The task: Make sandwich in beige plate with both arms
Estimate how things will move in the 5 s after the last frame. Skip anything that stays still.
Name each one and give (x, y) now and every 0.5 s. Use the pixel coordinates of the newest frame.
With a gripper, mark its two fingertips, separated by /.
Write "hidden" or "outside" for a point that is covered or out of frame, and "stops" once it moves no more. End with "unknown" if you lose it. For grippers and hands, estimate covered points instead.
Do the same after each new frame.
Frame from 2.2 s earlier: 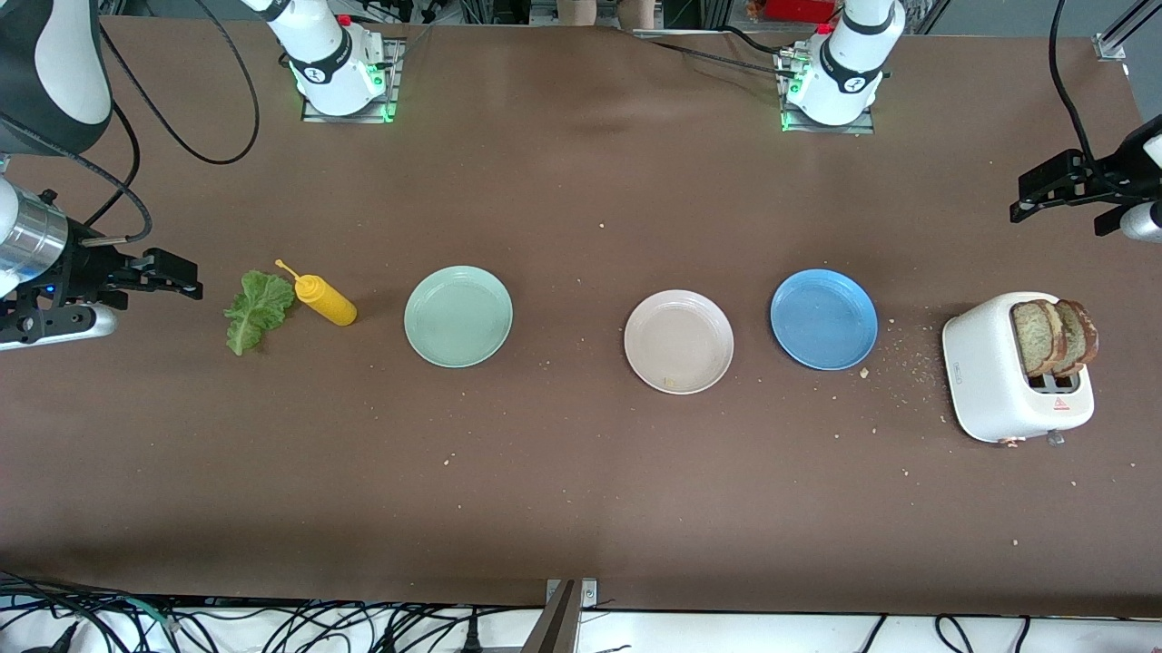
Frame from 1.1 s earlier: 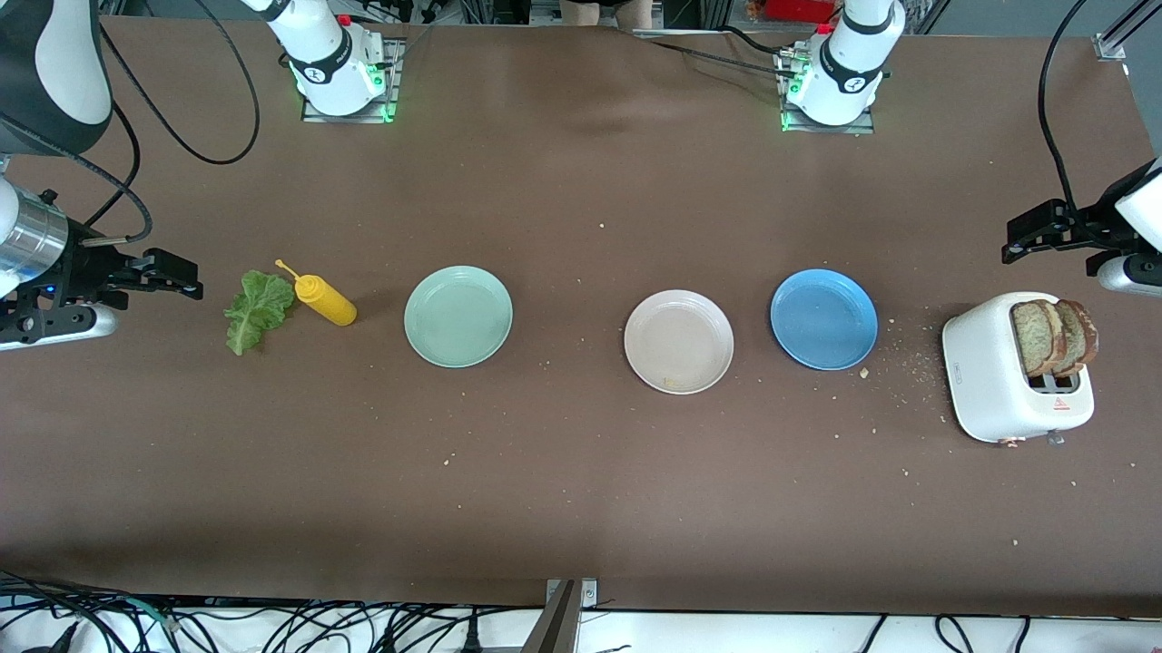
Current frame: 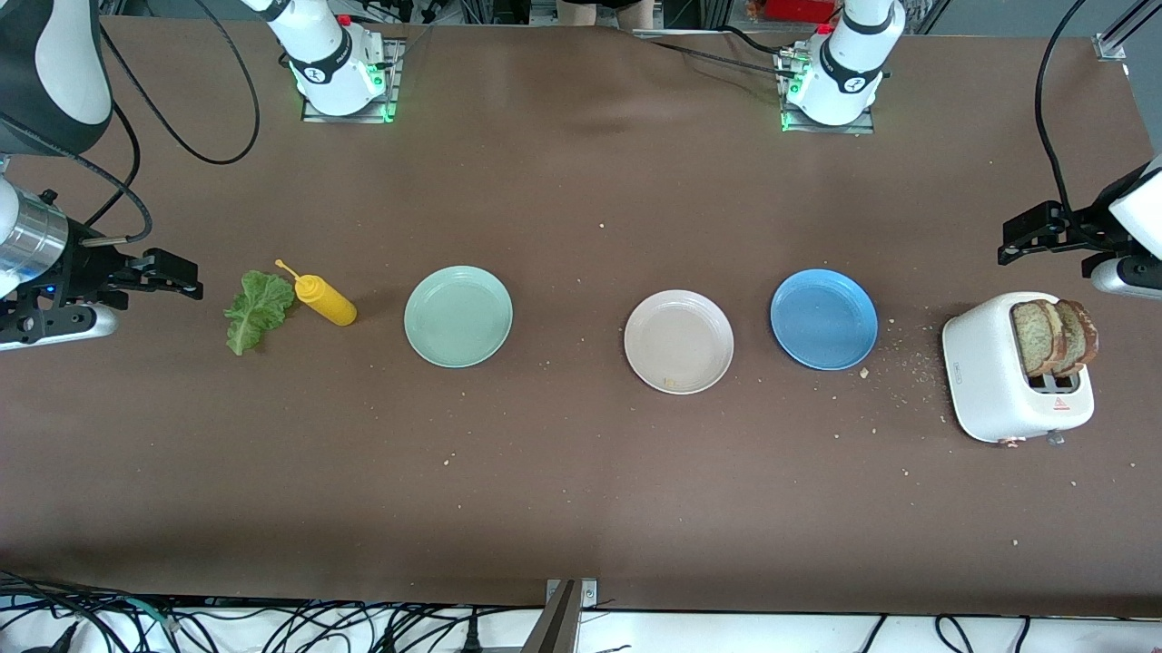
robot's left gripper: (1003, 257)/(1080, 269) (1002, 256)/(1079, 269) (1001, 256)/(1079, 269) (1001, 256)/(1078, 269) (1000, 256)/(1077, 269) (995, 256)/(1072, 269) (995, 256)/(1072, 269) (990, 260)/(1065, 274) (991, 274)/(1063, 285) (1048, 317)/(1118, 320) (1038, 343)/(1107, 345)

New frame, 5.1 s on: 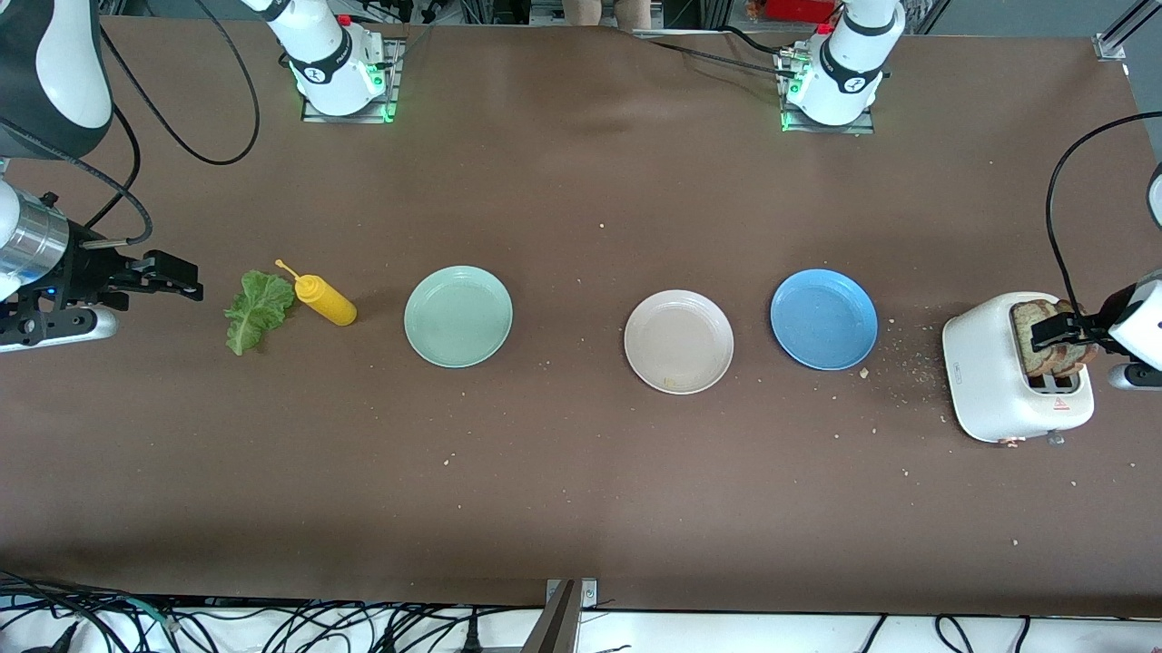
bread slice: (1035, 339) (1035, 339) (1035, 339) (1035, 338) (1062, 322) (985, 307) (805, 315) (727, 331) (699, 341) (670, 352) (657, 357)
beige plate: (679, 341) (679, 341) (679, 341) (679, 341) (679, 341) (679, 341) (679, 341) (679, 341) (679, 341) (661, 351) (651, 354)
robot's left gripper: (1036, 345)/(1104, 346) (1014, 332)/(1074, 329) (1020, 326)/(1047, 325) (1034, 324)/(1042, 324) (1078, 295)/(1084, 294) (1000, 277)/(1006, 278) (807, 288)/(812, 289) (744, 326)/(747, 327) (718, 328)/(720, 330) (699, 348)/(701, 349) (678, 348)/(686, 353)

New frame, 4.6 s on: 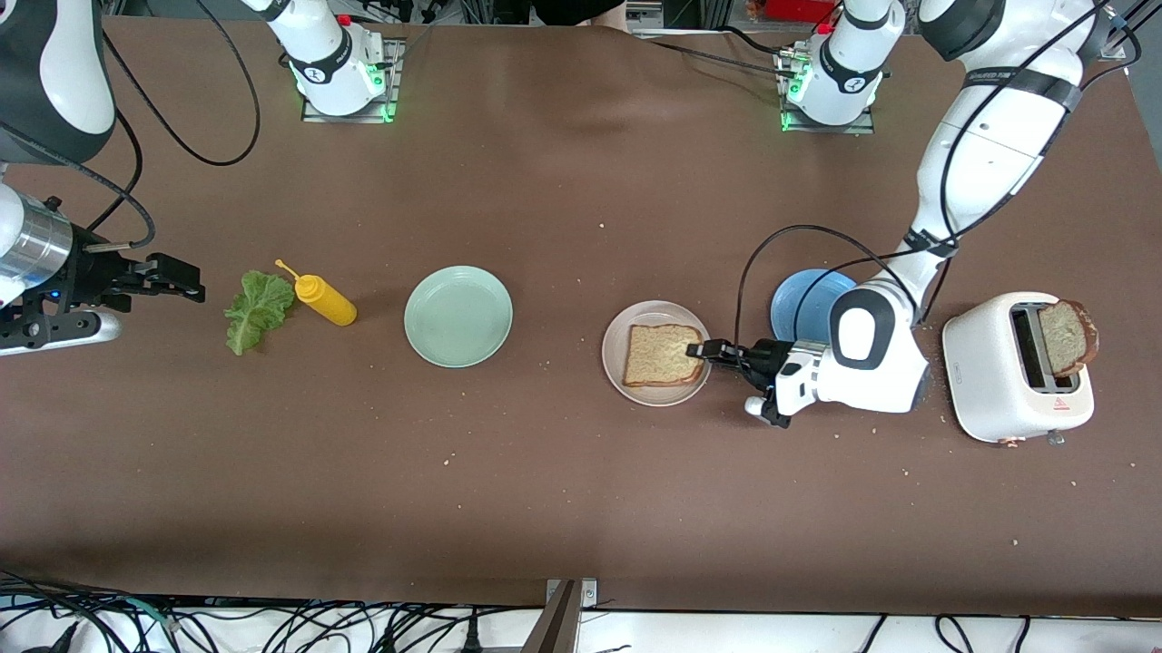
robot's left gripper: (689, 349)/(691, 351) (678, 349)/(689, 356) (701, 348)/(732, 369) (737, 339)/(779, 364) (811, 327)/(867, 350) (901, 295)/(972, 315) (915, 281)/(988, 300) (935, 285)/(1011, 299) (939, 242)/(1018, 248) (934, 231)/(1011, 237) (936, 232)/(1013, 238)
robot's right gripper: (132, 305)/(199, 296) (142, 312)/(207, 298) (160, 322)/(216, 289) (182, 334)/(214, 282) (201, 341)/(211, 287) (254, 340)/(250, 289) (281, 337)/(272, 288) (305, 322)/(292, 276) (319, 320)/(306, 274) (332, 319)/(319, 273) (344, 311)/(337, 286)

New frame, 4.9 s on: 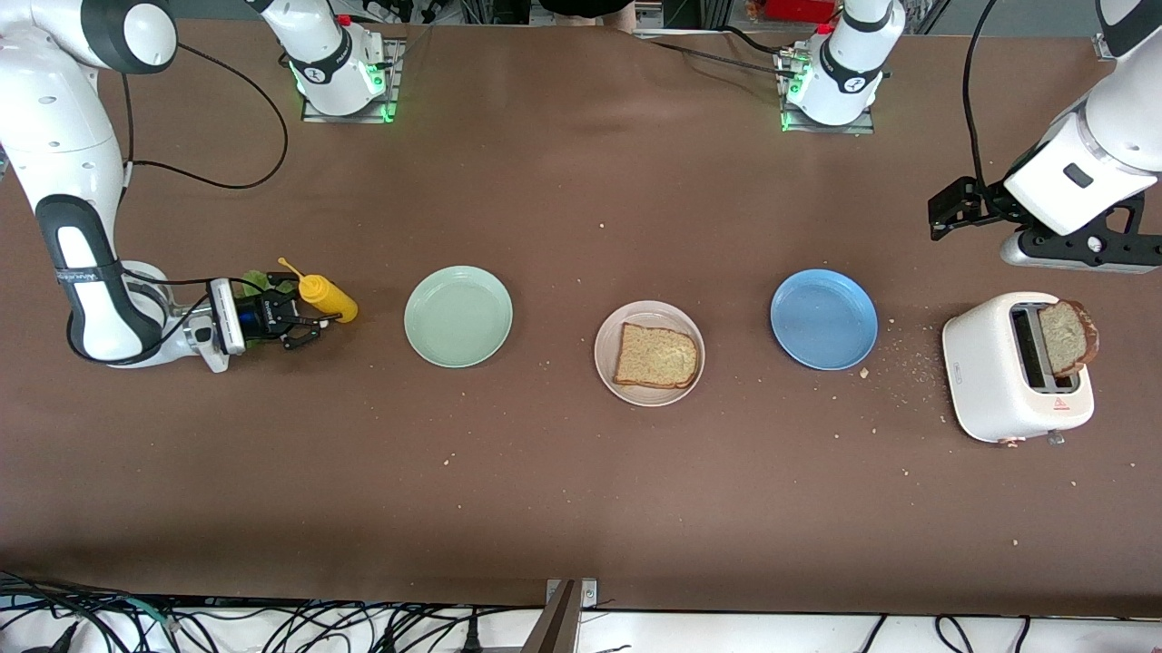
yellow mustard bottle: (327, 296) (335, 314) (364, 320) (449, 324) (540, 328) (550, 331) (554, 335) (573, 330) (572, 336) (535, 356) (455, 368)
robot's right gripper: (342, 312)/(335, 283) (349, 317)/(347, 309) (366, 323)/(365, 321) (429, 325)/(430, 323) (500, 326)/(500, 324) (539, 330)/(539, 329) (542, 338)/(542, 337) (564, 334)/(564, 333) (562, 339)/(562, 338) (523, 356)/(524, 354) (426, 360)/(427, 357)

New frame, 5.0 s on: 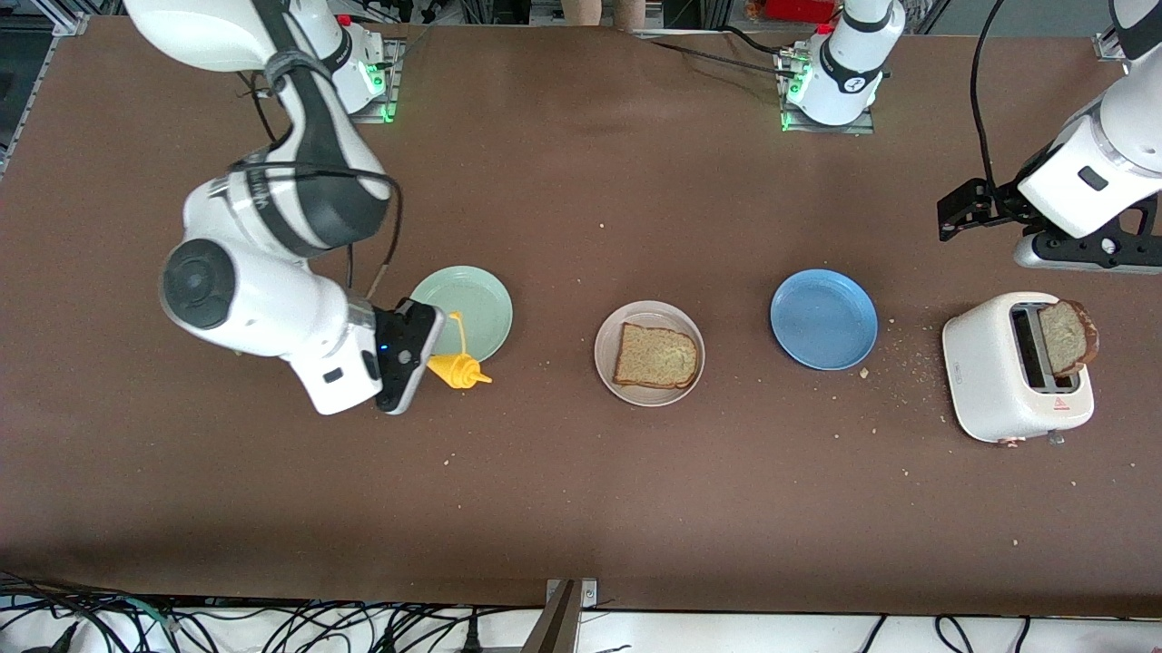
yellow mustard bottle: (454, 368) (345, 342) (325, 302) (328, 288) (339, 289) (344, 287) stops
robot's right gripper: (425, 359)/(426, 357) (342, 336)/(342, 333) (332, 302)/(332, 300) (339, 290)/(339, 288) (353, 291)/(352, 289) (357, 297)/(354, 283) (335, 320)/(326, 275) (266, 340)/(259, 293) (153, 318)/(171, 272) (108, 312)/(164, 286) (195, 313)/(245, 298)

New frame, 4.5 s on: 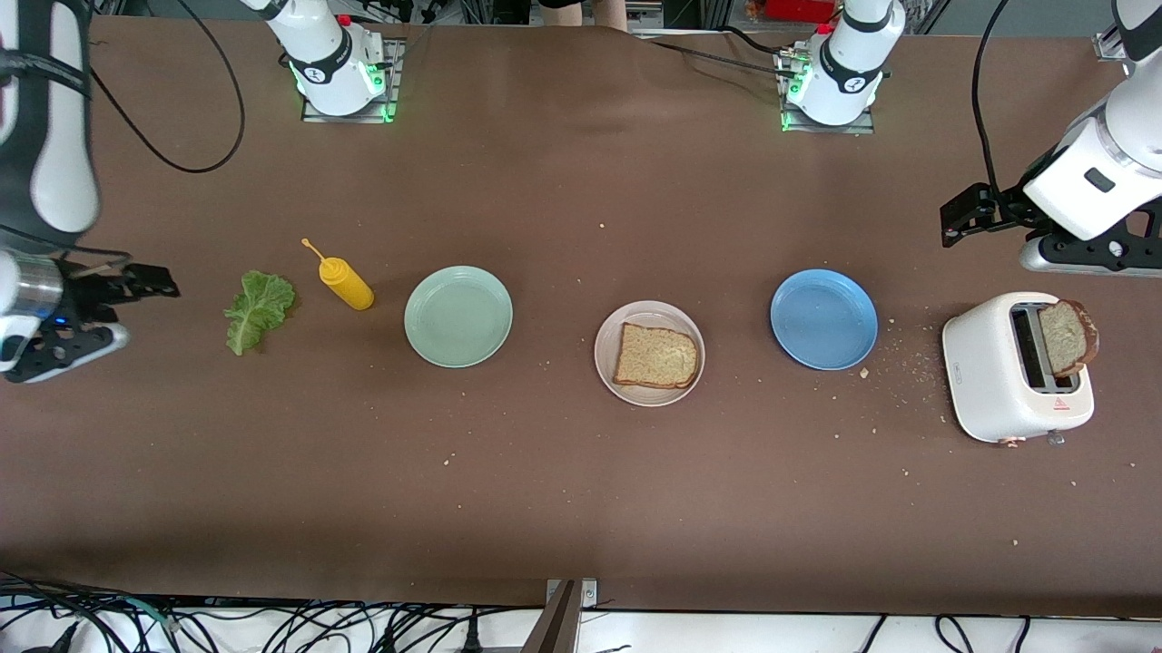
green lettuce leaf: (258, 310) (258, 310) (258, 310) (258, 310) (255, 314) (238, 316) (260, 312) (406, 313) (551, 314) (626, 325) (643, 346)
robot's right gripper: (115, 314)/(172, 290) (199, 313)/(249, 298) (233, 309)/(279, 296) (241, 315)/(275, 306) (252, 317)/(261, 314) (231, 319)/(236, 318) (209, 309)/(215, 307) (372, 276)/(379, 277) (543, 305)/(547, 308) (654, 319)/(657, 322) (643, 360)/(645, 364)

